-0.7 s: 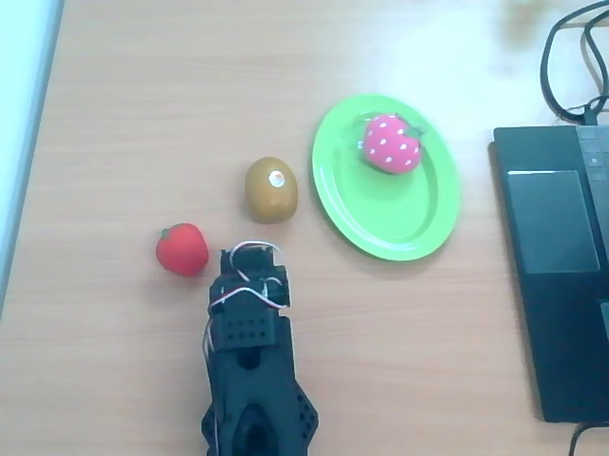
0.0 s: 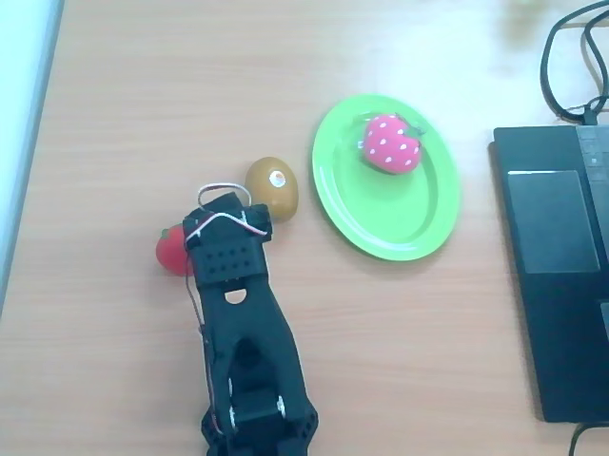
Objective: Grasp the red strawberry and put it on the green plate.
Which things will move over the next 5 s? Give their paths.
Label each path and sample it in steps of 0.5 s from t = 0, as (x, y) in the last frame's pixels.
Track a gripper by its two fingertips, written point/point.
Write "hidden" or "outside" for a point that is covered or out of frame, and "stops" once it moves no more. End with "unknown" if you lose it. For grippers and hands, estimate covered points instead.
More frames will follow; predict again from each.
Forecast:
red strawberry: (182, 250) (180, 250) (179, 250) hidden hidden hidden (383, 192) (383, 196) (383, 199) (385, 202) (391, 205)
gripper: (234, 249)/(217, 218) (235, 250)/(187, 188) (217, 273)/(165, 228) (214, 267)/(178, 231) (220, 250)/(205, 233) (339, 156)/(336, 134) (387, 207)/(392, 186) (386, 213)/(396, 179) (386, 220)/(404, 165) (339, 145)/(336, 114) (281, 205)/(281, 205)

